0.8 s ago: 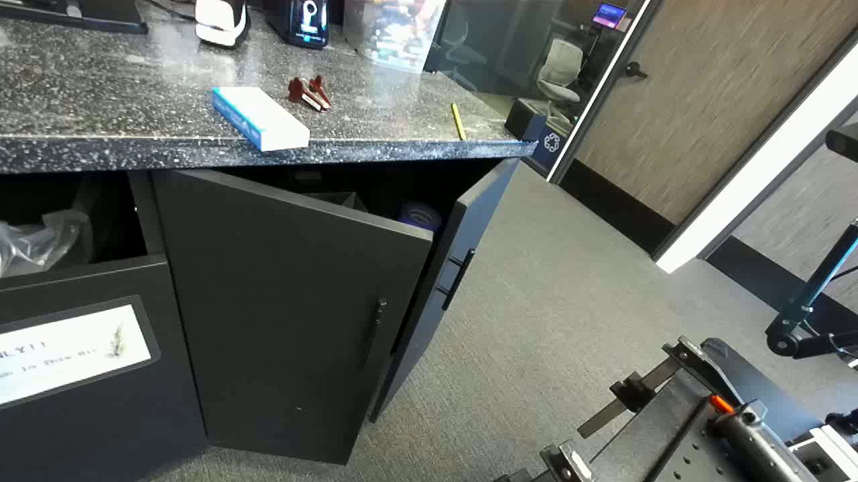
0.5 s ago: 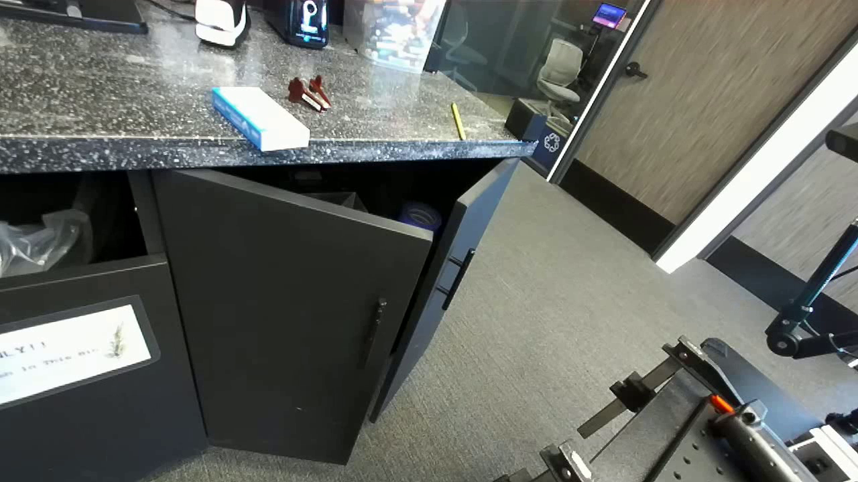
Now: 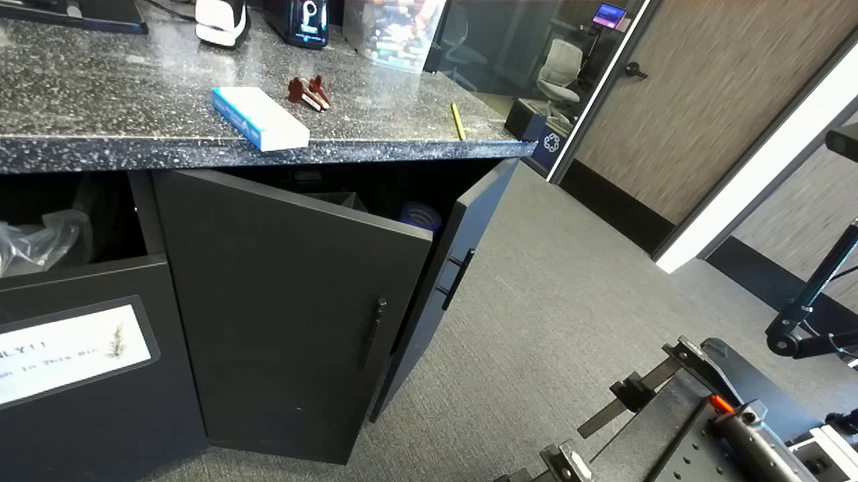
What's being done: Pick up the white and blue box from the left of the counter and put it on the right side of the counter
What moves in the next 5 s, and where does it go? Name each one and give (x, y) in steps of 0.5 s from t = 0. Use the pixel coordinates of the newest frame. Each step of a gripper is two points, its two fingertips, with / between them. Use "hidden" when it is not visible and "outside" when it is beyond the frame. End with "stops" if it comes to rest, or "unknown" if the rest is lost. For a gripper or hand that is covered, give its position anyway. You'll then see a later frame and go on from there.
white and blue box: (260, 118) (260, 118) (260, 118) (260, 118) (260, 118) (260, 115) (259, 78) (288, 40) (359, 35) (417, 68) (430, 102)
gripper: outside (720, 84)/(661, 37) (534, 117)/(465, 106) (416, 139)/(342, 131) (344, 136)/(266, 129) (306, 135)/(242, 131) (293, 114)/(245, 112) (308, 49)/(260, 41) (380, 43)/(342, 34) (436, 80)/(402, 74) (444, 116)/(413, 112)

